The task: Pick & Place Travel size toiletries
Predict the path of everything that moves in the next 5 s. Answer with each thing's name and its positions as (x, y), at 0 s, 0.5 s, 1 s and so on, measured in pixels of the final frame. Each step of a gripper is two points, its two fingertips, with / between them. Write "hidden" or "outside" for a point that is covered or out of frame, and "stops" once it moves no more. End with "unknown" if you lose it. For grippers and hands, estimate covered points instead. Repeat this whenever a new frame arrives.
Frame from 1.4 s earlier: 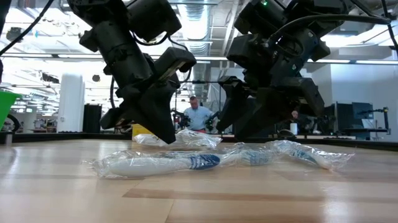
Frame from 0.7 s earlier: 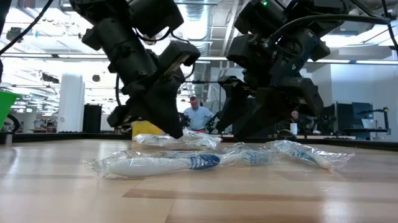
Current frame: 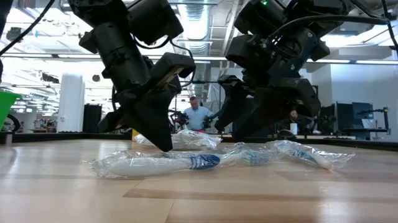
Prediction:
robot's left gripper: (169, 152)/(169, 152) (164, 154)/(164, 154) (161, 156)/(161, 156) (163, 155)/(163, 155) (181, 135)/(181, 135) (173, 152)/(173, 152) (186, 144)/(186, 144) (175, 151)/(175, 151) (182, 142)/(182, 142) (177, 144)/(177, 144) (167, 150)/(167, 150)

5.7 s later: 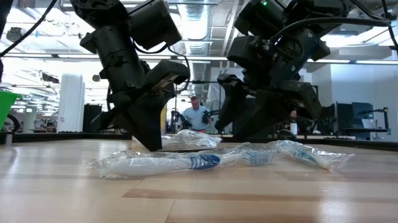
black comb: (189, 151) (189, 151) (189, 151) (190, 149) (194, 149) (194, 147) (193, 145) (194, 145) (195, 146) (199, 143) (200, 141)
robot's left gripper: (156, 155)/(156, 155) (151, 158)/(151, 158) (155, 156)/(155, 156) (159, 155)/(159, 155) (161, 153)/(161, 153) (171, 146)/(171, 146) (165, 151)/(165, 151) (169, 149)/(169, 149) (172, 147)/(172, 147) (174, 146)/(174, 146) (188, 100)/(188, 100)
robot's right gripper: (233, 139)/(217, 129) (232, 142)/(214, 130) (236, 154)/(217, 140) (229, 150)/(214, 135) (224, 146)/(209, 131) (217, 149)/(206, 136) (211, 142)/(202, 132) (206, 154)/(197, 144) (202, 154)/(196, 146) (206, 153)/(205, 153) (204, 145)/(203, 144)

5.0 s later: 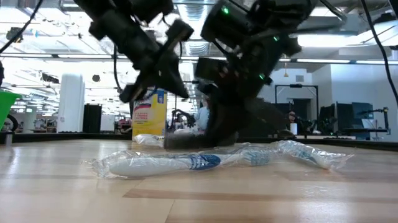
black comb: (200, 141) (164, 82) hidden hidden hidden hidden hidden hidden hidden hidden hidden
robot's left gripper: (188, 100)/(188, 100) (179, 34)/(179, 34) (160, 13)/(160, 13) (153, 7)/(153, 7) (152, 5)/(152, 5) outside outside outside outside outside outside
robot's right gripper: (204, 145)/(203, 144) (167, 88)/(167, 88) (142, 33)/(142, 34) outside outside outside outside outside outside outside outside

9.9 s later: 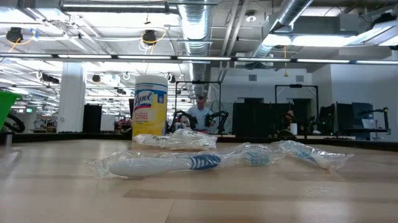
robot's left gripper: outside outside outside outside outside outside (30, 24)/(30, 23) (122, 47)/(123, 47) (158, 63)/(158, 63) (161, 114)/(169, 107) (152, 137)/(169, 117)

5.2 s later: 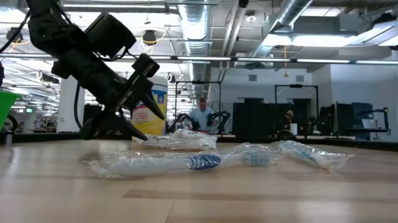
robot's left gripper: (149, 139)/(164, 120) (150, 142)/(165, 125) (172, 143)/(185, 124) (172, 143)/(182, 129) (175, 121)/(177, 118) (143, 119)/(143, 119) (165, 96)/(165, 96) (195, 96)/(195, 96) (172, 115)/(172, 115) (158, 128)/(158, 128) (161, 125)/(161, 125)
robot's right gripper: outside outside outside outside outside outside outside outside outside outside/(247, 21) (256, 9)/(257, 49)

